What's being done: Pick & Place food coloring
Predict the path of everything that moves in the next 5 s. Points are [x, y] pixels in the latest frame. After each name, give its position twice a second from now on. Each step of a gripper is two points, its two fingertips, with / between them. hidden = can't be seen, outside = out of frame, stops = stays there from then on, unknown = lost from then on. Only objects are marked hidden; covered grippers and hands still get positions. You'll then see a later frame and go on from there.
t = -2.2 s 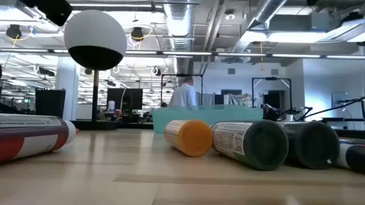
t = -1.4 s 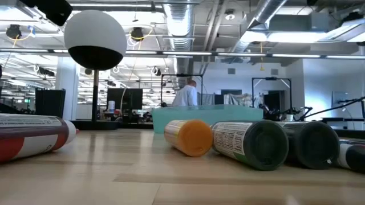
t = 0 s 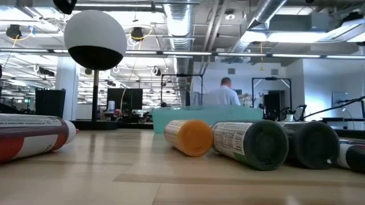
robot's left gripper: outside outside outside outside outside outside [87, 7]/[84, 5] [93, 0]/outside [93, 5]/[90, 3] [93, 9]/[91, 7] [96, 10]/[93, 8]
robot's right gripper: outside outside outside outside outside [266, 43]/[261, 47] [284, 64]/[278, 67] [280, 97]/[270, 98] [271, 109]/[263, 109] [268, 115]/[262, 114] [281, 130]/[273, 126]

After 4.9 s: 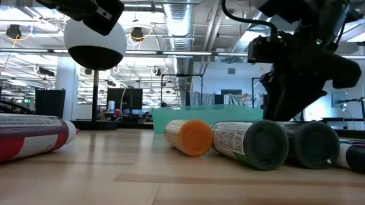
robot's right gripper: [276, 128]/[268, 125] [298, 128]/[288, 125] [316, 133]/[305, 129] [322, 141]/[312, 137] [317, 140]/[312, 137] [319, 139]/[318, 139] [329, 136]/[328, 136] [307, 91]/[306, 91] [296, 86]/[296, 86] [300, 111]/[295, 111] [307, 130]/[298, 127]

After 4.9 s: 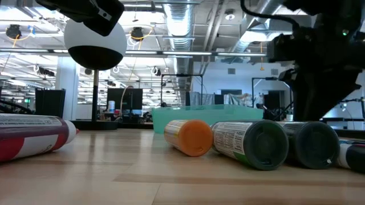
pink food coloring bottle: hidden hidden hidden hidden hidden hidden [241, 133] [241, 133] [241, 133] [241, 132] [248, 125]
robot's left gripper: [96, 12]/[93, 10] [95, 13]/[93, 12] [120, 26]/[119, 25] [127, 29]/[126, 29] stops
robot's right gripper: [307, 127]/[299, 125] [306, 143]/[298, 139] [303, 139]/[301, 139] [299, 137]/[298, 137] [295, 118]/[294, 117] [281, 91]/[281, 91] [262, 99]/[260, 99] [271, 120]/[265, 120] [274, 144]/[267, 141] [269, 141]/[267, 140] [276, 134]/[274, 133]

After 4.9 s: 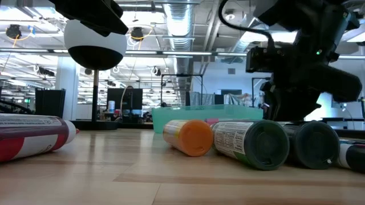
pink food coloring bottle: [240, 130] [280, 102] [332, 99] [358, 109] [364, 116] [359, 113] hidden hidden hidden hidden hidden
robot's right gripper: [271, 138]/[270, 137] [314, 102]/[312, 102] outside outside outside outside outside outside outside outside outside

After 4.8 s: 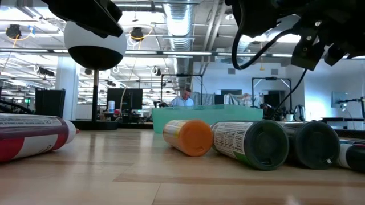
robot's left gripper: [121, 33]/[120, 32] [121, 33]/[120, 32] [121, 33]/[120, 32] [122, 32]/[121, 31] [122, 32]/[121, 31] [128, 22]/[127, 21] [130, 19]/[129, 18] [131, 20]/[130, 19] stops
robot's right gripper: outside outside outside outside/[361, 65] [299, 37]/[296, 38] outside outside outside outside outside outside

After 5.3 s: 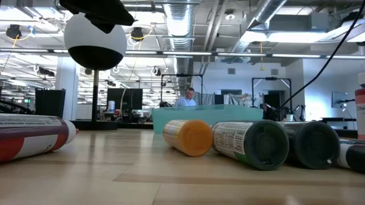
pink food coloring bottle: [364, 112] [360, 102] [311, 74] [253, 47] [207, 65] [194, 90] [191, 113] [191, 113] hidden hidden hidden
robot's left gripper: [133, 21]/[132, 20] [133, 21]/[132, 20] [132, 23]/[131, 22] [132, 23]/[131, 22] [133, 23]/[132, 23] [135, 24]/[135, 23] [139, 27]/[138, 26] stops
robot's right gripper: outside [364, 59]/[363, 60] [313, 38]/[313, 38] [254, 19]/[254, 20] [205, 39]/[206, 39] [195, 78]/[196, 78] [193, 92]/[193, 92] [193, 95]/[194, 95] [190, 98]/[191, 98] stops

